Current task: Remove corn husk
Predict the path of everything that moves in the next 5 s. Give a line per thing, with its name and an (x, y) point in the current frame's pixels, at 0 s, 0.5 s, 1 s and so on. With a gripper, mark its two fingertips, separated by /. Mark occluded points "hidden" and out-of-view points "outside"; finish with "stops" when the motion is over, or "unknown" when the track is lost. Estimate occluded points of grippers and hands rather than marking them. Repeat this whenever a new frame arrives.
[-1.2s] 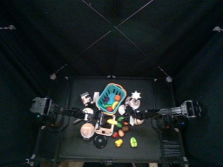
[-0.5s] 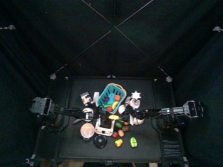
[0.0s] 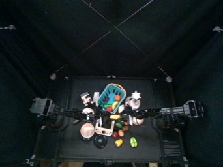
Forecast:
robot's left gripper: (113, 115)/(114, 121) (114, 115)/(114, 121) (114, 116)/(114, 123) (113, 113)/(113, 121) (110, 115)/(108, 123) (113, 113)/(111, 122) (114, 114)/(113, 122) stops

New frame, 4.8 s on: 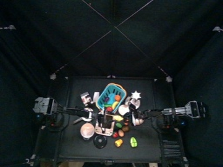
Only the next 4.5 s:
yellow toy corn: (118, 118) (118, 118) (118, 117) (118, 115) (118, 112) stops
robot's left gripper: (116, 115)/(115, 122) (116, 115)/(115, 122) (116, 113)/(115, 121) (114, 112)/(115, 119) (113, 110)/(114, 118) (114, 109)/(116, 116) stops
robot's right gripper: (121, 121)/(121, 117) (121, 122)/(121, 117) (122, 122)/(122, 116) (123, 120)/(123, 114) (122, 116)/(122, 112) (121, 114)/(121, 111) (121, 113)/(121, 111) (121, 114)/(121, 111) (121, 115)/(122, 112) (122, 115)/(122, 115)

